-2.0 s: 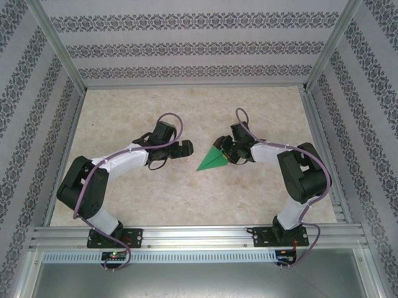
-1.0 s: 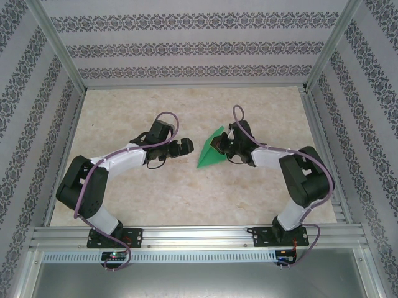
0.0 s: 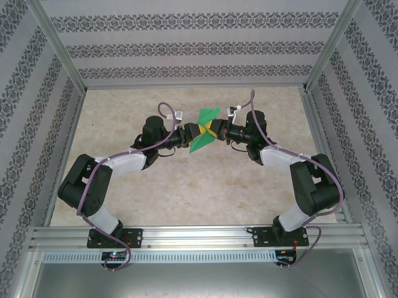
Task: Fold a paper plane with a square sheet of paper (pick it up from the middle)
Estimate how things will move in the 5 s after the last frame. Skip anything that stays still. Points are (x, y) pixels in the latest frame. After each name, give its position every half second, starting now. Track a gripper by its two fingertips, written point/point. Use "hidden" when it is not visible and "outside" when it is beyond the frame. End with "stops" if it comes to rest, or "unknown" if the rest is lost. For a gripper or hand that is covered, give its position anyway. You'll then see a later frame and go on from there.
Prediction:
green folded paper: (205, 129) hidden hidden hidden (179, 152) (179, 152) (183, 153) (194, 155) stops
robot's left gripper: (200, 136)/(204, 130) (201, 133)/(202, 133) (186, 133)/(186, 133) (170, 144)/(173, 144) (175, 151)/(190, 150) (139, 153)/(159, 144) (134, 155)/(153, 146) (137, 155)/(156, 146) (146, 155)/(163, 145) (153, 153)/(169, 143) (161, 155)/(175, 145)
robot's right gripper: (205, 127)/(205, 127) (207, 126)/(208, 130) (224, 127)/(235, 135) (234, 132)/(248, 142) (231, 138)/(244, 147) (180, 152)/(186, 153) (171, 164)/(177, 164) (197, 170)/(204, 168) (191, 155)/(200, 157) (192, 156)/(201, 159) (194, 156)/(201, 160)

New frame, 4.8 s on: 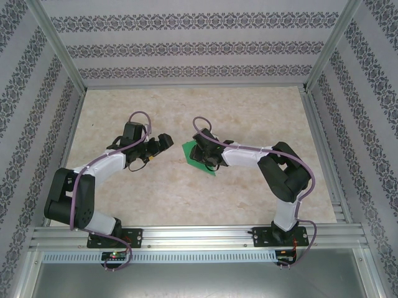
robot's left gripper: (157, 154)/(172, 143) (165, 159)/(179, 149) (171, 162)/(186, 153) (178, 163)/(190, 154) (185, 169)/(193, 162) (189, 169)/(195, 164) (192, 166)/(196, 161) (194, 163)/(197, 160) stops
robot's right gripper: (194, 155)/(202, 159) (193, 160)/(201, 161) (195, 158)/(202, 159) (201, 160)/(206, 163) (202, 157)/(206, 160) (202, 156)/(206, 160) (202, 156)/(206, 160) (201, 157)/(206, 160) (204, 154)/(215, 155) (204, 165)/(215, 158) (200, 168)/(207, 161)

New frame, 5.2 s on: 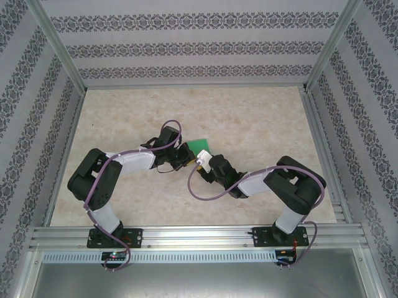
robot's left gripper: (194, 160)/(195, 160) (191, 159)/(194, 156) (177, 148)/(183, 140) (178, 157)/(185, 150) (188, 161)/(194, 155) (192, 160)/(198, 155) (196, 157)/(200, 154) (199, 155)/(202, 153) stops
robot's right gripper: (199, 167)/(205, 160) (200, 161)/(202, 159) (202, 161)/(203, 159) (202, 160)/(204, 160) (203, 160)/(204, 160) (203, 160)/(204, 160) (202, 158)/(203, 158) (203, 159)/(205, 159) stops

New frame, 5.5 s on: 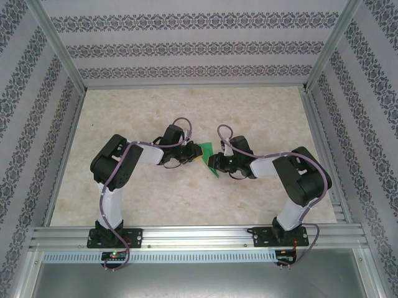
robot's left gripper: (201, 155)/(203, 154) (201, 153)/(204, 151) (202, 153)/(205, 152) (206, 159)/(208, 158) (207, 159)/(208, 158) (207, 159)/(209, 158) (207, 158)/(210, 156) (208, 156)/(210, 155) (210, 161)/(212, 160) stops
robot's right gripper: (207, 163)/(210, 164) (209, 165)/(209, 165) (210, 165)/(210, 165) (210, 164)/(211, 164) (210, 164)/(211, 165) (213, 169)/(215, 170) stops

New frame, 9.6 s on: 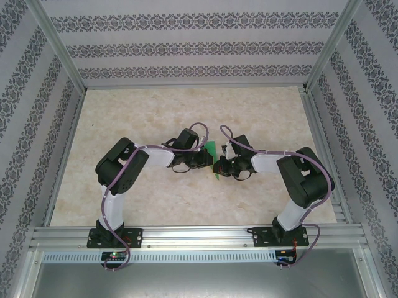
robot's left gripper: (212, 164)/(213, 164) (210, 163)/(211, 163) (206, 153)/(207, 153) (198, 144)/(199, 143) (190, 138)/(192, 137) (202, 153)/(203, 152) (200, 153)/(201, 153) (200, 153)/(201, 153) (200, 153)/(201, 153) (200, 154)/(201, 153) (199, 150)/(203, 149)
robot's right gripper: (213, 172)/(213, 172) (213, 173)/(213, 173) (214, 173)/(214, 173) (214, 173)/(214, 173) (212, 173)/(212, 173) (206, 172)/(206, 172) (204, 167)/(204, 167) (202, 164)/(202, 164) (206, 174)/(206, 174) (211, 180)/(211, 180) (220, 157)/(229, 158)

